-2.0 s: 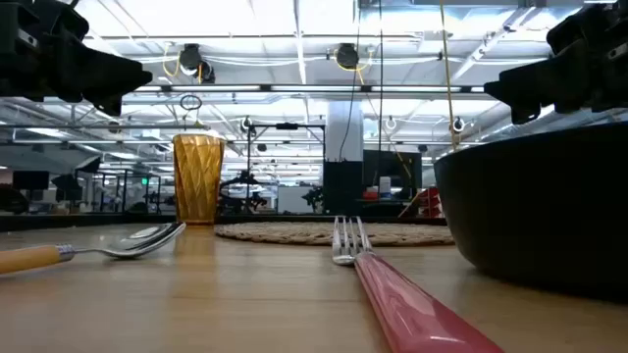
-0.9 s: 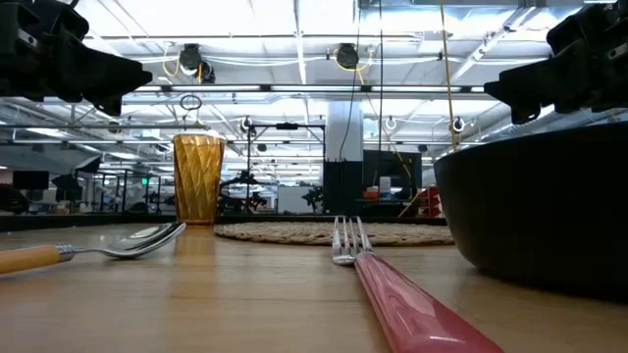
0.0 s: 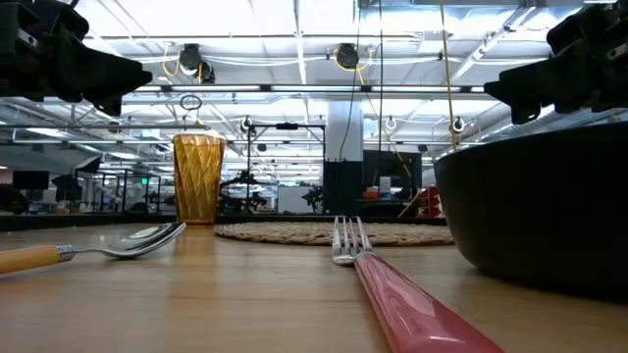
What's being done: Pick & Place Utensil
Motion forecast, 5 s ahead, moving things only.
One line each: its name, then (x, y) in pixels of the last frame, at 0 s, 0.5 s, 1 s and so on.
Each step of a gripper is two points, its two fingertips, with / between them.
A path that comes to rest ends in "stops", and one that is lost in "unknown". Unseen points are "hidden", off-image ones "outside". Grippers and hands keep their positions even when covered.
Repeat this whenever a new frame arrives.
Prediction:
robot's left gripper: (150, 76)/(141, 68) (150, 76)/(141, 68) (150, 76)/(141, 67) (151, 77)/(143, 63) (148, 85)/(138, 72) (148, 90)/(137, 78) (151, 47)/(140, 35) outside outside (189, 14)/(177, 1) (182, 31)/(167, 18)
robot's right gripper: (502, 98)/(488, 107) (501, 63)/(487, 74) (504, 38)/(490, 53) (506, 30)/(491, 48) (514, 35)/(496, 55) (515, 43)/(494, 60) outside/(480, 15) outside outside (459, 26)/(443, 42) (489, 64)/(472, 79)

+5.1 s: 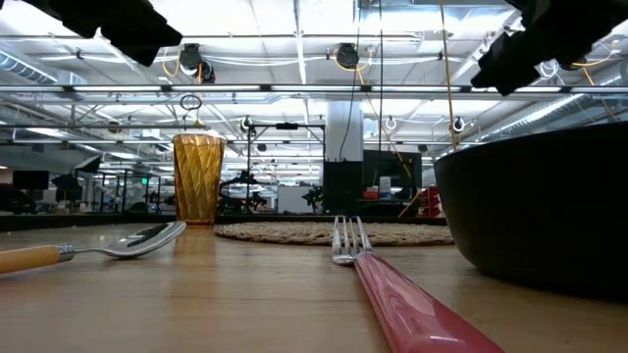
black bowl: (559, 210) (559, 210) (560, 210) (564, 210) (576, 202) (586, 175) (554, 129) (464, 140) (414, 176) (398, 194) (386, 202)
robot's left gripper: (180, 37)/(165, 24) (189, 43)/(176, 32) (189, 44)/(176, 32) (189, 44)/(175, 32) (189, 44)/(175, 32) (188, 46)/(174, 34) (189, 46)/(175, 34) (189, 44)/(175, 32) (197, 48)/(185, 38) (203, 51)/(193, 42) (209, 56)/(201, 47)
robot's right gripper: (497, 72)/(479, 88) (533, 131)/(514, 148) (557, 179)/(537, 192) (559, 196)/(541, 206) (550, 202)/(550, 202) (548, 199)/(547, 199) (510, 144)/(510, 144) (438, 155)/(438, 156) (429, 168)/(429, 168) (416, 192)/(416, 193) (405, 193)/(405, 193)

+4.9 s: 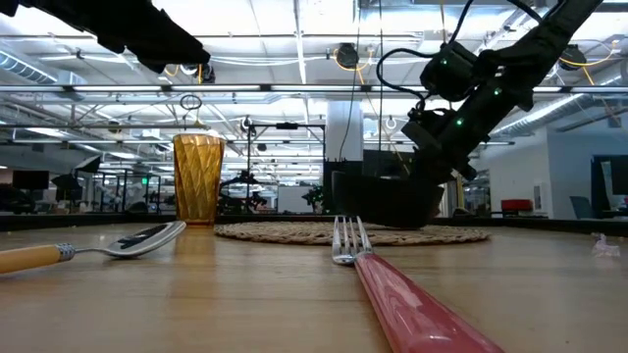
black bowl: (387, 201) (386, 205) (384, 206) (384, 206) (384, 206) (384, 206) (384, 206) (383, 206) (382, 206) (372, 205) (352, 204)
robot's left gripper: (209, 55)/(201, 47) (209, 56)/(201, 47) (228, 83)/(228, 76) (282, 124)/(283, 120) (330, 135)/(332, 135) (337, 164)/(344, 160) (333, 176)/(344, 170) (330, 186)/(343, 180) (331, 194)/(343, 189) (335, 192)/(339, 190) (332, 195)/(332, 195)
robot's right gripper: (405, 193)/(405, 193) (403, 192)/(405, 193) (396, 173)/(401, 176) (408, 107)/(410, 113) (429, 90)/(429, 97) (447, 85)/(442, 93) (455, 81)/(448, 89) stops

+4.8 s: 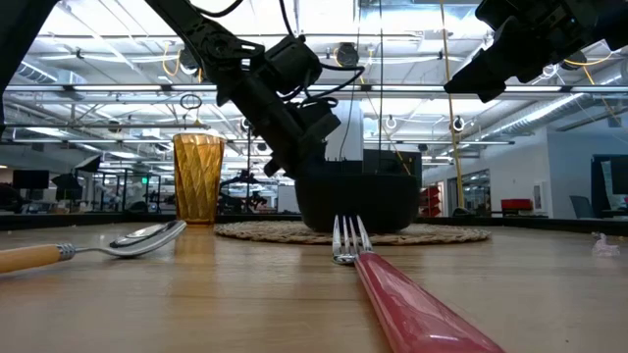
black bowl: (357, 203) (345, 204) (333, 206) (320, 205) (309, 205) (301, 205) stops
robot's left gripper: (334, 193)/(335, 193) (331, 195)/(331, 195) (311, 194)/(312, 194) (301, 199)/(301, 199) (281, 189)/(282, 189) (278, 192)/(281, 192) (279, 179)/(290, 180) (277, 99)/(283, 93) (234, 81)/(229, 76) (161, 87)/(145, 83) (130, 67)/(112, 60)
robot's right gripper: (455, 80)/(448, 89) (455, 81)/(448, 89) (461, 98)/(454, 105) (461, 98)/(454, 106) (460, 96)/(453, 104) (459, 95)/(452, 103) (457, 90)/(450, 98) (456, 88)/(449, 96) (456, 86)/(449, 95) (454, 79)/(444, 85) (452, 39)/(431, 49)

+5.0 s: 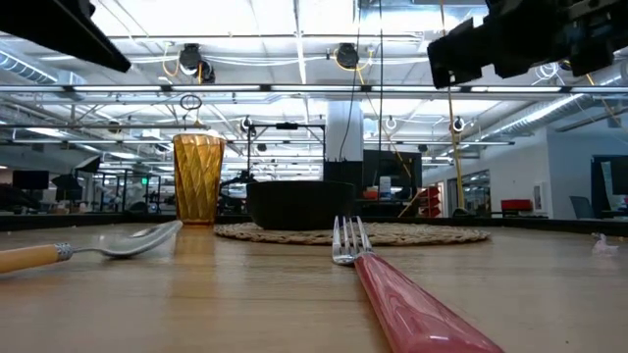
robot's left gripper: (130, 67)/(112, 60) (120, 108)/(109, 106) (126, 107)/(117, 105) (127, 105)/(117, 102) (129, 99)/(99, 84) (137, 101)/(112, 89) (109, 108)/(70, 88) (73, 186)/(4, 167) (41, 206)/outside (74, 199)/(21, 193) (86, 231)/(34, 242)
robot's right gripper: (452, 39)/(431, 49) (453, 14)/(427, 26) (421, 27)/(383, 39) (436, 159)/(395, 163) (415, 136)/(377, 138) (386, 153)/(350, 152) (405, 160)/(370, 161) (429, 91)/(402, 99) (453, 44)/(431, 53) (462, 40)/(440, 49) (457, 40)/(436, 50)

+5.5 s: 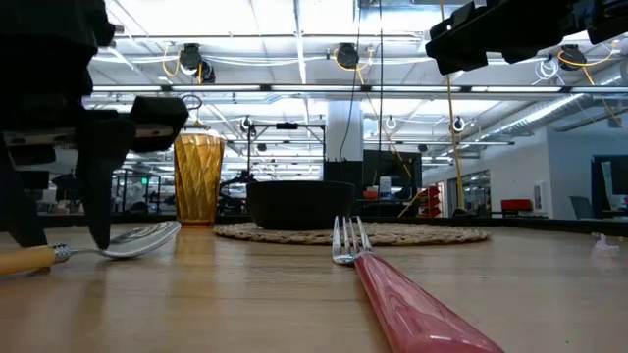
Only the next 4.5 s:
spoon with yellow handle: (74, 252) (79, 254) (87, 256) (106, 262) (138, 269) (170, 269) (121, 260) (79, 255) (79, 257) (93, 261)
robot's left gripper: (106, 245)/(55, 260) (122, 245)/(68, 262) (122, 242)/(71, 260) (143, 239)/(120, 247) (176, 276)/(157, 282) (188, 282)/(179, 284) (180, 198)/(156, 200) (142, 223)/(75, 232) (124, 233)/(79, 240) (121, 271)/(76, 279)
robot's right gripper: (451, 41)/(431, 50) (450, 40)/(431, 49) (450, 41)/(431, 50) (449, 39)/(431, 48) (455, 53)/(436, 62) (455, 53)/(436, 63) (457, 55)/(437, 64) (458, 51)/(438, 61) (455, 43)/(435, 53) (455, 43)/(435, 53)

